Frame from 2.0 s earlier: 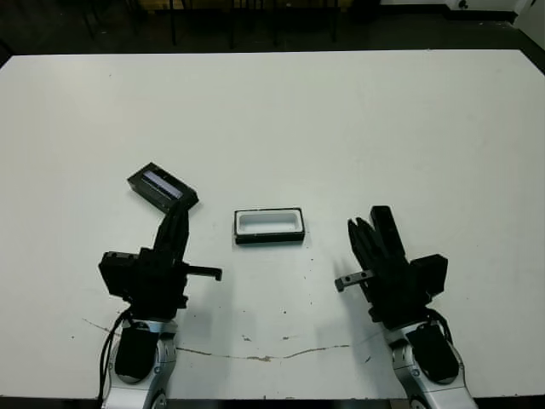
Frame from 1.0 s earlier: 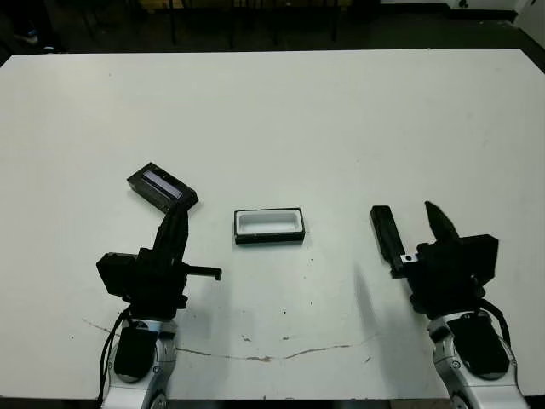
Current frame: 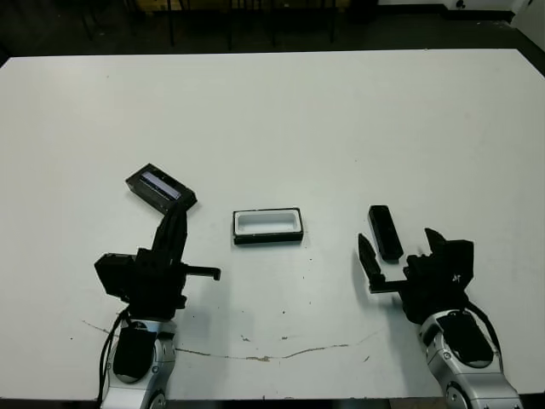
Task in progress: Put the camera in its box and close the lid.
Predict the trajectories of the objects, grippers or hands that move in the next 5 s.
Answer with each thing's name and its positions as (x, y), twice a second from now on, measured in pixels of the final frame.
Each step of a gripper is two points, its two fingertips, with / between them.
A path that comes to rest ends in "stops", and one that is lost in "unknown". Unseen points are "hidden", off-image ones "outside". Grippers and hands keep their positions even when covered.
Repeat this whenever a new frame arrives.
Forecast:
slim black camera: (386, 233) (386, 233) (384, 233) (392, 229) (401, 212) (370, 183) (309, 182) (281, 199) (274, 221) (275, 216) (276, 211)
right gripper: (359, 233)/(426, 228) (357, 237)/(419, 236) (362, 234)/(402, 236) (374, 235)/(406, 235) (387, 223)/(412, 220) (364, 198)/(384, 185) (317, 196)/(324, 175) (295, 210)/(294, 187) (290, 229)/(285, 209) (289, 226)/(286, 205) (289, 222)/(286, 200)

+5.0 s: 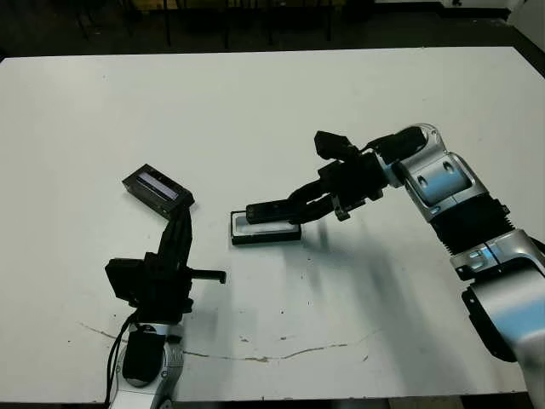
slim black camera: (276, 211) (278, 214) (277, 216) (274, 220) (267, 222) stops
left gripper: (180, 204)/(189, 204) (180, 204)/(189, 204) (181, 204)/(190, 205) (182, 206)/(190, 207) (182, 207)/(191, 208) (182, 207)/(192, 208) (182, 207)/(192, 208) (161, 195)/(171, 196) (110, 173)/(119, 175) (85, 172)/(89, 175) (100, 180)/(104, 184)
right gripper: (289, 222)/(286, 200) (291, 225)/(288, 203) (291, 227)/(287, 205) (289, 229)/(285, 207) (282, 231)/(278, 208) (283, 230)/(273, 206) (296, 209)/(288, 161) (316, 181)/(329, 123) (340, 166)/(367, 136) (358, 158)/(370, 146) (366, 150)/(374, 143)

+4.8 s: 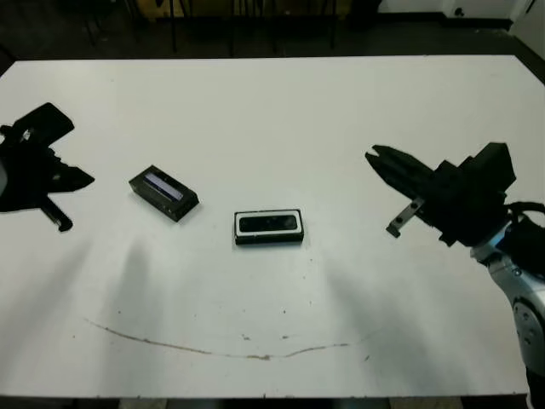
black box lid: (162, 188) (162, 188) (162, 188) (163, 190) (165, 192) (167, 192) (173, 192) (189, 195) (201, 196) (212, 197) (215, 198)
left gripper: (91, 176)/(95, 180) (119, 193)/(123, 197) (122, 200)/(127, 205) (126, 196)/(131, 201) (132, 190)/(136, 195) (135, 183)/(140, 189) (140, 177)/(145, 182) (157, 171)/(162, 176) (161, 162)/(166, 167) (166, 153)/(170, 158) (180, 141)/(186, 145)
right gripper: (365, 153)/(372, 146) (369, 146)/(377, 139) (373, 142)/(381, 135) (374, 142)/(381, 135) (374, 143)/(381, 135) (375, 147)/(382, 140) (375, 154)/(382, 147) (375, 158)/(382, 151) (376, 161)/(383, 155) stops

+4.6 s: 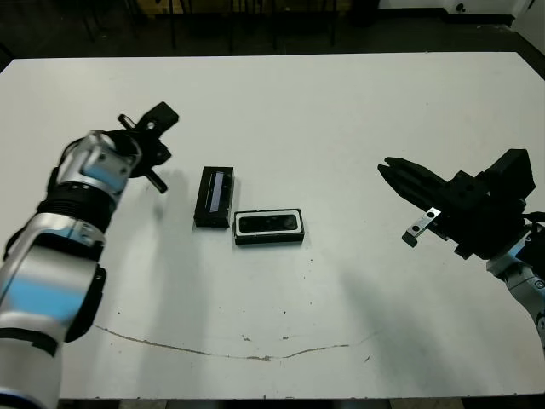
left gripper: (167, 151)/(171, 156) (183, 138)/(190, 142) (192, 170)/(215, 179) (185, 198)/(240, 210) (172, 211)/(240, 219) (162, 225)/(228, 231) (165, 233)/(230, 239) (168, 240)/(231, 246) (169, 235)/(232, 243) (174, 224)/(236, 235) (178, 210)/(236, 223)
right gripper: (378, 165)/(385, 158) (377, 165)/(385, 158) (375, 170)/(382, 164) (373, 177)/(380, 171) (373, 181)/(380, 174) (373, 182)/(380, 175) (375, 182)/(382, 175) (377, 182)/(383, 175) (377, 183)/(384, 176) stops

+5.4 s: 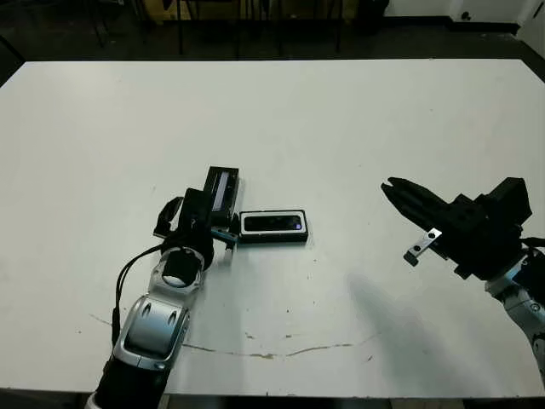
black box lid: (219, 197) (213, 197) (211, 196) (203, 154) (209, 144) (234, 189) (245, 210) (249, 215) (260, 216) (275, 219) (278, 221)
left gripper: (181, 198)/(237, 213) (190, 194)/(232, 199) (192, 194)/(229, 198) (184, 150)/(220, 163) (193, 135)/(221, 161) (221, 174)/(235, 207) (232, 195)/(240, 227) (236, 202)/(246, 233) (247, 203)/(258, 238) (261, 204)/(272, 244) (266, 205)/(274, 245)
right gripper: (381, 185)/(388, 178) (382, 184)/(389, 177) (382, 185)/(390, 179) (383, 186)/(390, 179) (386, 185)/(393, 179) (390, 185)/(397, 179) (391, 185)/(398, 179) (391, 186)/(398, 180) (393, 188)/(400, 182) stops

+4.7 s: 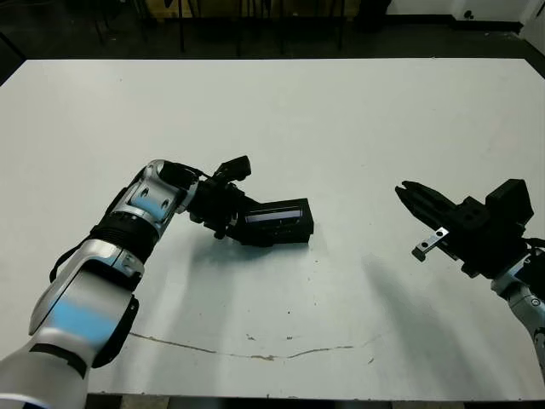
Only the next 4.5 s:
left gripper: (262, 204)/(273, 245) (269, 205)/(275, 245) (269, 206)/(272, 247) (270, 204)/(270, 251) (269, 197)/(271, 242) (266, 181)/(276, 213) (262, 165)/(282, 185) (262, 165)/(283, 176) (265, 188)/(278, 196) (268, 207)/(274, 212)

